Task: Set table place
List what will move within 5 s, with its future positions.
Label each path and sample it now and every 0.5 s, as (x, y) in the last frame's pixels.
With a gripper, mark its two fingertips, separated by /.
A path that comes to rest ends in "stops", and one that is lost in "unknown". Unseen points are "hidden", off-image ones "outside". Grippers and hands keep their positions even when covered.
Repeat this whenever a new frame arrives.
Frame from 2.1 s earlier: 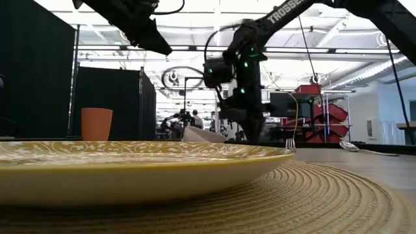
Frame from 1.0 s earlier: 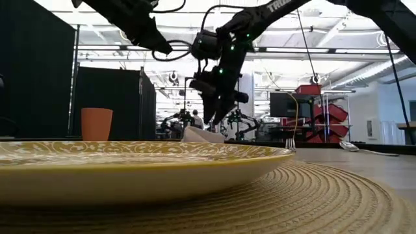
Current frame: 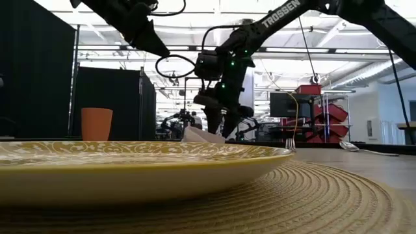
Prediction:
beige cloth napkin: (205, 139) (200, 138) (194, 137) (190, 137) (188, 140) (186, 143) stops
left gripper: (170, 53)/(166, 57) (170, 53)/(166, 57) (170, 53)/(166, 57) (169, 54)/(165, 57) (168, 54)/(165, 58) (168, 55)/(164, 59) (171, 64)/(168, 68) (182, 86)/(178, 89) (185, 109)/(181, 113) (183, 124)/(178, 127) (180, 132)/(173, 135)
right gripper: (212, 136)/(224, 138) (202, 128)/(210, 130) (192, 120)/(197, 121) (187, 112)/(190, 114) (187, 106)/(193, 110) (188, 99)/(196, 106) (199, 99)/(209, 106) (227, 108)/(236, 111) (252, 82)/(259, 88) (262, 65)/(269, 73) (265, 68)/(271, 77)

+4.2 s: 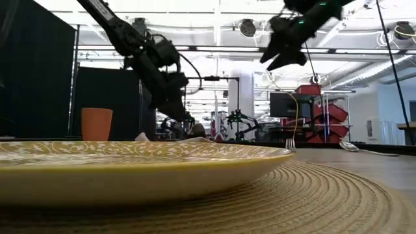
beige cloth napkin: (185, 144) (185, 144) (185, 144) (185, 144) (182, 144) (179, 143) (177, 142) (185, 140) (187, 137) stops
left gripper: (185, 119)/(180, 122) (182, 127)/(176, 130) (179, 135)/(172, 138) (177, 143)/(168, 146) (175, 141)/(168, 143) (172, 138)/(168, 140) (170, 136)/(168, 137) (183, 131)/(181, 132) (184, 125)/(182, 127) (185, 119)/(183, 120) (184, 119)/(182, 120)
right gripper: (261, 62)/(267, 70) (263, 66)/(270, 75) (266, 70)/(272, 79) (268, 73)/(275, 84) (268, 73)/(275, 84) (268, 73)/(275, 84) (268, 73)/(275, 84) (269, 74)/(275, 84) (269, 75)/(274, 85) (265, 82)/(271, 91) (257, 100)/(263, 109)

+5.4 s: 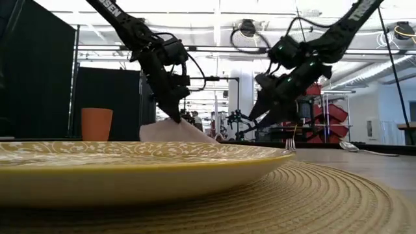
beige cloth napkin: (185, 136) (183, 137) (182, 138) (182, 138) (182, 138) (182, 137) (181, 135) (176, 132) (175, 131) (177, 132) (173, 133)
left gripper: (180, 122)/(178, 124) (179, 124)/(177, 125) (178, 125)/(176, 126) (178, 124)/(176, 126) (179, 124)/(177, 125) (179, 124)/(177, 125) (178, 122)/(176, 124) (175, 117)/(173, 119) (175, 116)/(173, 118) stops
right gripper: (249, 120)/(255, 128) (242, 131)/(251, 137) (237, 140)/(248, 145) (237, 143)/(248, 146) (239, 145)/(247, 147) (240, 142)/(243, 143) (229, 127)/(231, 128) (224, 127)/(227, 128) (222, 124)/(224, 125) (224, 126)/(229, 128) (215, 122)/(222, 127)

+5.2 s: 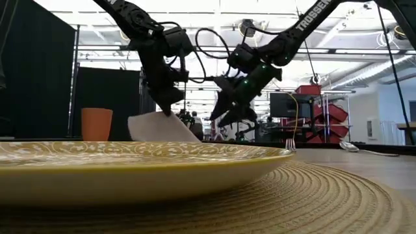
beige cloth napkin: (170, 133) (170, 133) (164, 136) (164, 140) (164, 143) (163, 143) (157, 144) (147, 144) (143, 144) stops
left gripper: (170, 116)/(168, 117) (172, 116)/(170, 118) (172, 117)/(170, 120) (167, 126)/(165, 129) (164, 135)/(162, 137) (169, 142)/(166, 143) (172, 136)/(169, 137) (172, 121)/(169, 122) (166, 116)/(160, 118) (160, 129)/(153, 130) (158, 137)/(151, 139)
right gripper: (210, 120)/(218, 127) (211, 125)/(213, 127) (211, 125)/(213, 127) (217, 131)/(220, 133) (223, 130)/(226, 132) (226, 103)/(228, 105) (229, 95)/(231, 96) (232, 99)/(235, 100) stops

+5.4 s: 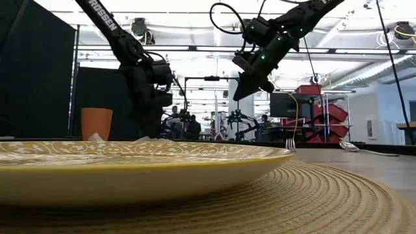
beige cloth napkin: (143, 144) (143, 144) (147, 144) (152, 138) (153, 137) (153, 137) (153, 138) (154, 140) (155, 143) stops
left gripper: (158, 138)/(151, 140) (155, 144)/(148, 145) (158, 143)/(155, 144) (164, 131)/(162, 133) (160, 129)/(158, 130) (159, 129)/(157, 131) (163, 131)/(160, 132) (165, 132)/(160, 133) (166, 134)/(157, 135) (164, 143)/(153, 144) (165, 141)/(155, 143)
right gripper: (233, 99)/(236, 101) (233, 99)/(235, 100) (233, 99)/(235, 100) (233, 99)/(235, 100) (233, 99)/(235, 100) (232, 105)/(235, 106) stops

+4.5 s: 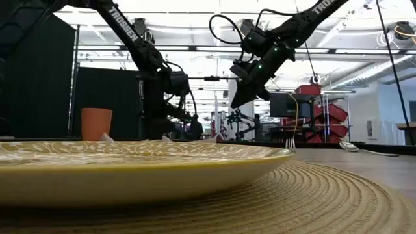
beige cloth napkin: (156, 144) (156, 144) (156, 144) (156, 144) (156, 143) (157, 143) (162, 141) (167, 139) (168, 138) (168, 140) (168, 142)
left gripper: (164, 143)/(153, 144) (165, 141)/(155, 143) (166, 139)/(157, 141) (166, 137)/(159, 139) (168, 137)/(162, 139) (170, 138)/(166, 139) (175, 135)/(172, 136) (176, 130)/(173, 132) (178, 129)/(175, 131) (174, 123)/(170, 124) (167, 115)/(162, 116)

